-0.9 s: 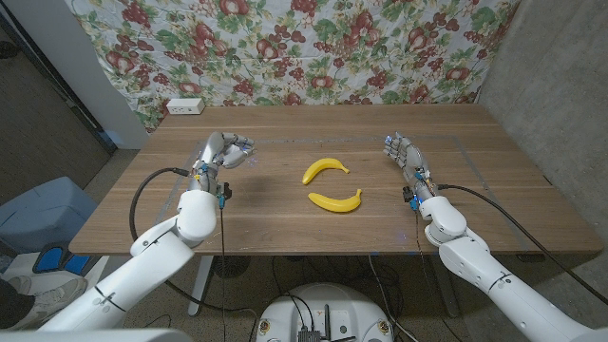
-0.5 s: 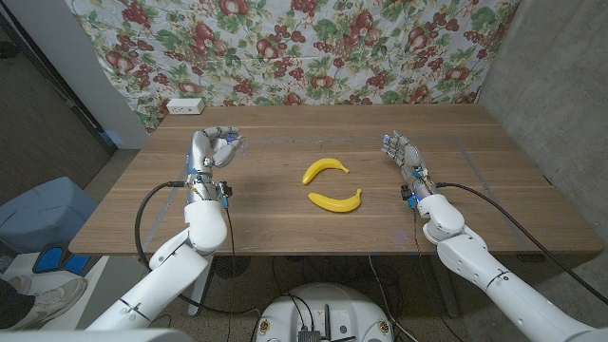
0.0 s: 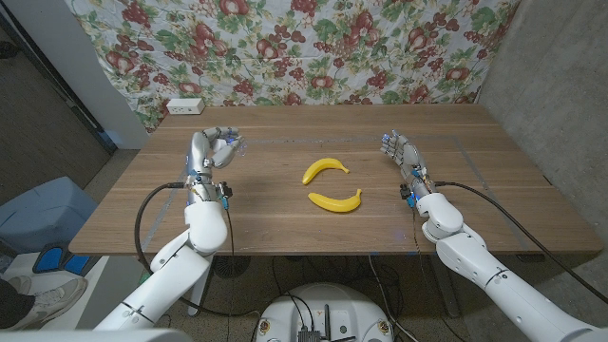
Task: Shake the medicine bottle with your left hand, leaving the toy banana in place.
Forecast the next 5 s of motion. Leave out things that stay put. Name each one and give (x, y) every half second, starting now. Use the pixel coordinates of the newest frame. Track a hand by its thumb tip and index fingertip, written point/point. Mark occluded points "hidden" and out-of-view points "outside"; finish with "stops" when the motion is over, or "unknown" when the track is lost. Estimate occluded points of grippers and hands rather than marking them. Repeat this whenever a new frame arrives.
small white medicine bottle: (222, 143) (233, 148) (242, 156) (239, 152) (233, 149) (226, 147) (222, 148) (221, 154) (221, 161) (222, 167) (222, 173)
left robot hand: (241, 138)/(237, 130) (252, 147)/(249, 139) (260, 158)/(260, 150) (257, 152)/(256, 145) (252, 147)/(250, 140) (244, 143)/(241, 135) (239, 146)/(236, 139) (238, 155)/(236, 147) (237, 163)/(237, 155) (236, 171)/(238, 163) (235, 178)/(238, 171)

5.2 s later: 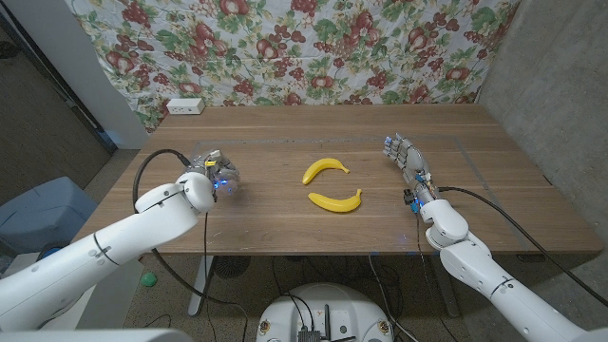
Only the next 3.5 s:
left robot hand: (235, 181)/(238, 174) (231, 189)/(238, 180) (226, 193)/(235, 185) (221, 193)/(232, 186) (219, 191)/(229, 185) (223, 178)/(224, 169) (228, 162)/(218, 148) (231, 153)/(215, 136)

